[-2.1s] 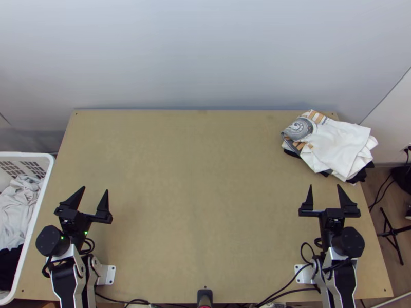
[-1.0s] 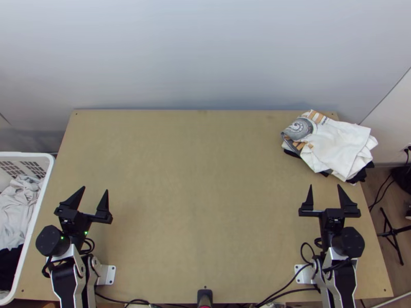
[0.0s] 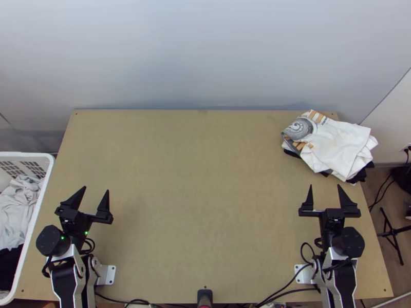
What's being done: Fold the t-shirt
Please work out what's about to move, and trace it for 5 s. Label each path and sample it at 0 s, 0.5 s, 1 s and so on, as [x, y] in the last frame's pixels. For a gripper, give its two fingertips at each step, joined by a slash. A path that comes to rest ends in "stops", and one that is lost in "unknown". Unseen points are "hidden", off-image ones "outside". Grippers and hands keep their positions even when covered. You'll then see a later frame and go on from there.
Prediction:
black t-shirt with blue print: [6, 266] [6, 266] [6, 266] [6, 266] [6, 266] [6, 266] [6, 266] [6, 266] [7, 256] [19, 229] [50, 199]
robot's left gripper: [90, 189]/[113, 193] [97, 188]/[119, 195] [100, 189]/[122, 196] [77, 170]/[102, 176] [10, 204]/[37, 198] outside/[5, 240] outside outside outside [5, 202]/[5, 202] [71, 165]/[71, 165]
robot's right gripper: [309, 185]/[338, 184] [306, 185]/[335, 184] [304, 186]/[329, 185] [316, 178]/[346, 176] [325, 161]/[356, 160] [306, 161]/[335, 160] [301, 163]/[329, 162] [303, 164]/[331, 164] [302, 163]/[331, 163] [303, 167]/[331, 167] [307, 173]/[336, 174]

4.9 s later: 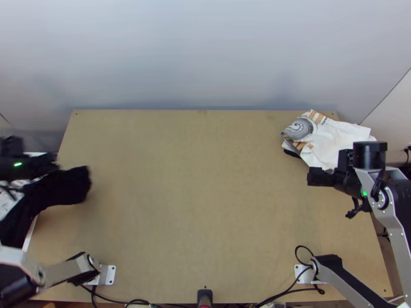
black t-shirt with blue print: [42, 201] [94, 199] [124, 206] [135, 211] [146, 216] [151, 219] [150, 218] [149, 218] [150, 217] [164, 209] [178, 201]
robot's left gripper: [59, 168]/[59, 168] [161, 173]/[161, 173] [249, 199]/[249, 199] [260, 200]/[277, 217] [191, 196]/[204, 215] [119, 193]/[138, 206] [81, 196]/[103, 202] [70, 199]/[93, 204] [62, 204]/[85, 209] [59, 204]/[83, 209] [63, 199]/[86, 205]
robot's right gripper: [307, 171]/[335, 173] [313, 185]/[342, 188] [325, 201]/[354, 208] [328, 206]/[357, 215] [293, 212]/[317, 212] [251, 210]/[270, 200] [205, 192]/[221, 180] [177, 188]/[190, 176] [167, 194]/[180, 182] [169, 187]/[171, 185] [201, 148]/[201, 148]

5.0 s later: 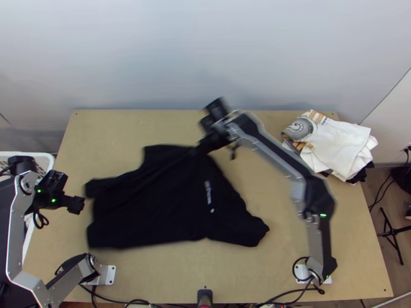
black t-shirt with blue print: [177, 202] [204, 180] [205, 180] [205, 180] [205, 180] [205, 180] [205, 180] [206, 180] [206, 179] [204, 173] [206, 171]
robot's left gripper: [63, 200]/[85, 206] [94, 191]/[114, 201] [115, 194]/[133, 206] [122, 199]/[138, 209] [126, 199]/[142, 209] [126, 200]/[143, 210] [122, 195]/[139, 204] [131, 195]/[135, 196] [119, 182]/[119, 182] [90, 152]/[90, 152] [125, 157]/[125, 157]
robot's right gripper: [198, 150]/[198, 150] [244, 137]/[251, 136] [248, 154]/[266, 153] [251, 195]/[269, 190] [250, 224]/[267, 215] [254, 222]/[256, 220] [255, 219]/[255, 219] [255, 219]/[255, 218] [259, 199]/[259, 199] [274, 170]/[274, 170] [269, 177]/[270, 176]

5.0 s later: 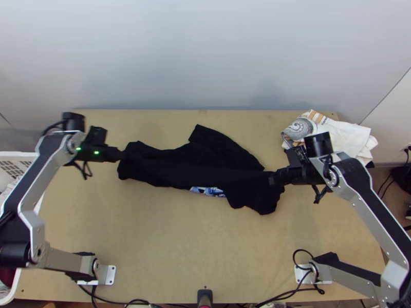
black t-shirt with blue print: [206, 171] [206, 171] [206, 172] [206, 172] [206, 172] [206, 172] [205, 171] [202, 167] [199, 164] [199, 207] [191, 241]
robot's left gripper: [125, 157]/[125, 157] [129, 151]/[135, 152] [115, 156]/[134, 160] [126, 162]/[143, 168] [128, 161]/[144, 168] [132, 157]/[140, 161] [133, 160]/[133, 160] [117, 153]/[117, 153] [72, 136]/[72, 136] [30, 158]/[30, 158] [20, 188]/[20, 188]
robot's right gripper: [269, 177]/[270, 176] [270, 177]/[270, 177] [269, 179]/[269, 178] [268, 180]/[269, 179] [268, 181]/[268, 181] [268, 180]/[268, 180] [268, 181]/[268, 181] [273, 182]/[274, 182] [286, 171]/[286, 171] [337, 182]/[337, 182] [358, 208]/[359, 207]

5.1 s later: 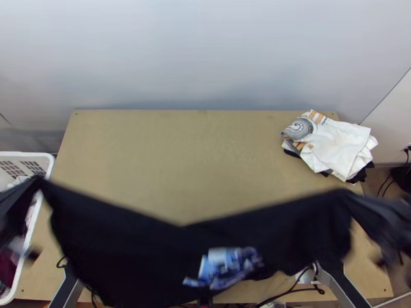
black t-shirt with blue print: [189, 247] [206, 201] [204, 191] [205, 190] [205, 192] [205, 196] stops
robot's left gripper: [37, 174]/[37, 174] [103, 145]/[103, 145] [115, 132]/[115, 132] [126, 130]/[126, 130] [127, 144]/[127, 144] [126, 159]/[126, 159] [121, 166]/[128, 168] [112, 165]/[132, 171] [120, 195]/[137, 209] [122, 216]/[135, 236] [125, 223]/[133, 246]
robot's right gripper: [338, 190]/[338, 189] [288, 150]/[288, 150] [271, 130]/[272, 130] [265, 134]/[265, 134] [269, 151]/[270, 151] [273, 166]/[274, 166] [268, 174]/[276, 175] [269, 180]/[287, 181] [274, 208]/[293, 205] [276, 231]/[294, 226] [276, 239]/[293, 232]

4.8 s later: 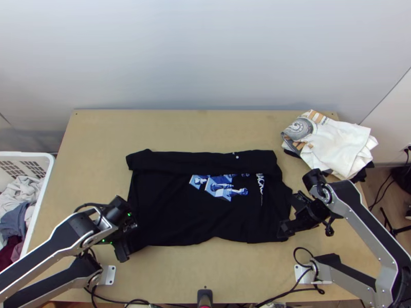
black t-shirt with blue print: [205, 198] [205, 198] [205, 198] [205, 198] [205, 198] [207, 193] [207, 183] [206, 179] stops
robot's left gripper: [124, 223]/[132, 245] [128, 225]/[135, 248] [132, 228]/[137, 251] [136, 228]/[139, 247] [139, 238]/[139, 239] [132, 216]/[132, 216] [129, 185]/[129, 185] [131, 173]/[131, 173] [133, 172]/[133, 172] [126, 159]/[135, 169] [106, 148]/[121, 160]
robot's right gripper: [276, 238]/[293, 231] [275, 237]/[292, 230] [271, 231]/[287, 226] [276, 228]/[282, 226] [278, 226]/[278, 226] [282, 221]/[282, 221] [281, 194]/[281, 194] [274, 168]/[274, 168] [271, 164]/[271, 164] [272, 164]/[272, 164] [271, 162]/[278, 163]

